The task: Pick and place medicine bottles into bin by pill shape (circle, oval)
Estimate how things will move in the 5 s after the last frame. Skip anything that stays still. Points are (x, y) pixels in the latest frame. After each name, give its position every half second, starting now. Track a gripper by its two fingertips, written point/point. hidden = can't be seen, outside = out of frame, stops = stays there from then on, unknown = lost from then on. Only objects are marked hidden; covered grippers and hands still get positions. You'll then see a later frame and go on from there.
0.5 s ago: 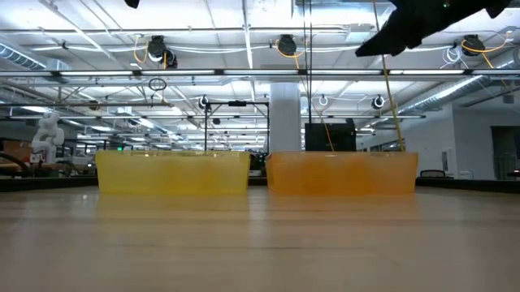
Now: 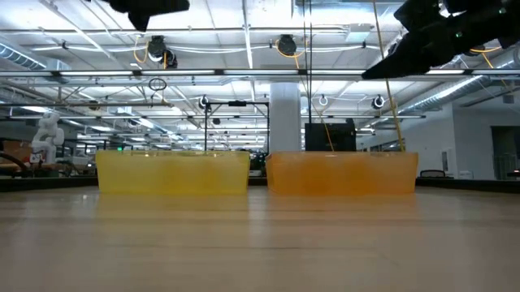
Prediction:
robot's left gripper: (189, 3)/(189, 3) (183, 46)/(182, 46) (176, 57)/(176, 57) (156, 73)/(156, 73) (147, 90)/(147, 90) (147, 90)/(147, 90) (147, 90)/(147, 89) (148, 84)/(148, 84) (147, 86)/(147, 86) (137, 77)/(137, 77) (125, 70)/(125, 70)
robot's right gripper: (364, 71)/(364, 71) (371, 89)/(371, 89) (387, 100)/(387, 100) (397, 97)/(397, 97) (403, 82)/(403, 82) (410, 82)/(410, 82) (414, 78)/(414, 78) (421, 77)/(421, 77) (424, 74)/(424, 74) stops

